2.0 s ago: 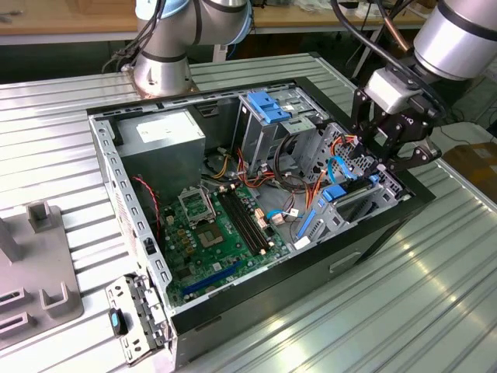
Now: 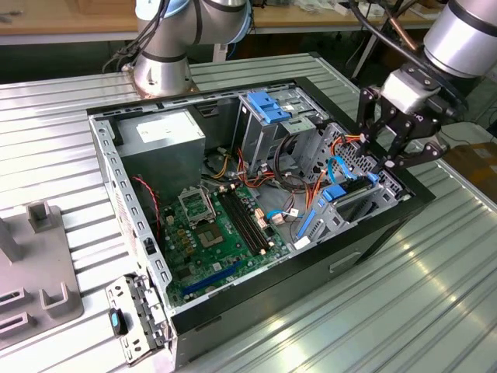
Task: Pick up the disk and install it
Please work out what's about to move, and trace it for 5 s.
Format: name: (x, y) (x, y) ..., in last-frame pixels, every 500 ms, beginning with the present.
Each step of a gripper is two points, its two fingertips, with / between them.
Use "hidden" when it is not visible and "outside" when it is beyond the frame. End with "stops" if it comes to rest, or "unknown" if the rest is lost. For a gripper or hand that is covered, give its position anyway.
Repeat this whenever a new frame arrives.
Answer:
black two-finger gripper: (358, 155)/(374, 173) (357, 156)/(374, 172) (355, 156)/(374, 171) (355, 155)/(374, 170) (357, 151)/(376, 166) (360, 146)/(380, 160) (363, 143)/(382, 156) (365, 141)/(384, 153) (367, 140)/(387, 150) stops

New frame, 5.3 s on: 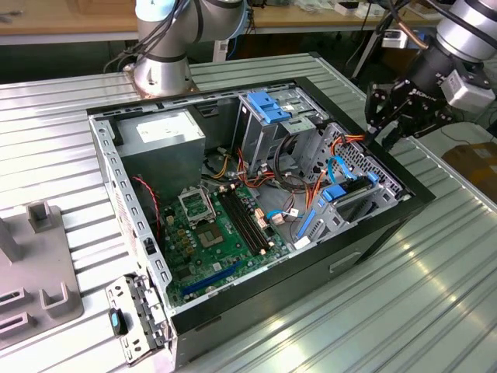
black two-finger gripper: (366, 143)/(385, 148) (362, 139)/(381, 146) (361, 136)/(380, 143) (363, 134)/(382, 141) (363, 134)/(382, 141) (364, 135)/(381, 141) (367, 135)/(379, 140) (369, 135)/(377, 140) (370, 134)/(377, 139) stops

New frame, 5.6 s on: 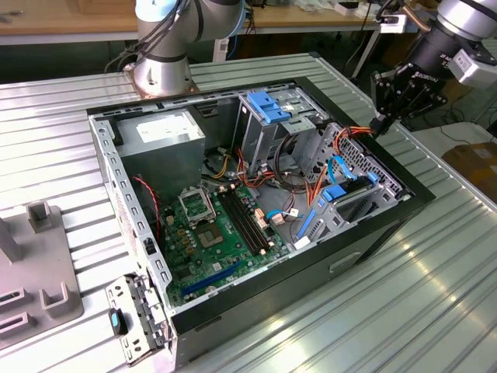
black SATA power connector: (374, 132) (371, 133) (369, 133) (366, 134) (363, 134) (361, 135) (359, 136) stops
black two-finger gripper: (372, 131)/(377, 135) (369, 131)/(374, 136) (367, 132)/(372, 137) (364, 133)/(369, 137) (361, 134)/(367, 138) (360, 135)/(365, 139) (356, 137)/(362, 140) stops

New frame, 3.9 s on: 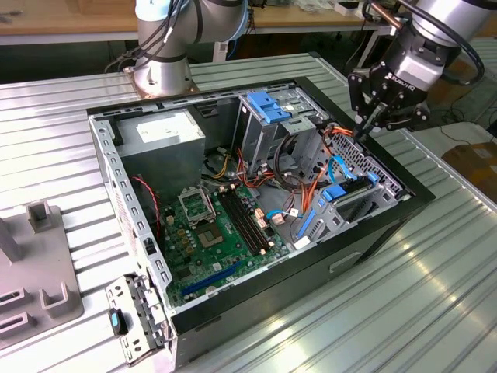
black SATA power connector: (356, 137) (357, 137) (358, 137) (358, 137) (357, 138) (355, 139) (354, 141) (358, 145) (361, 149) (363, 154) (362, 160)
black two-finger gripper: (354, 138)/(360, 141) (355, 138)/(360, 141) (356, 138)/(361, 141) (356, 138)/(361, 142) (355, 139)/(360, 143) (354, 140)/(358, 144) (353, 141)/(357, 145) (356, 145)/(361, 150) (359, 149)/(364, 154) (361, 154)/(365, 159) (360, 160)/(364, 165)

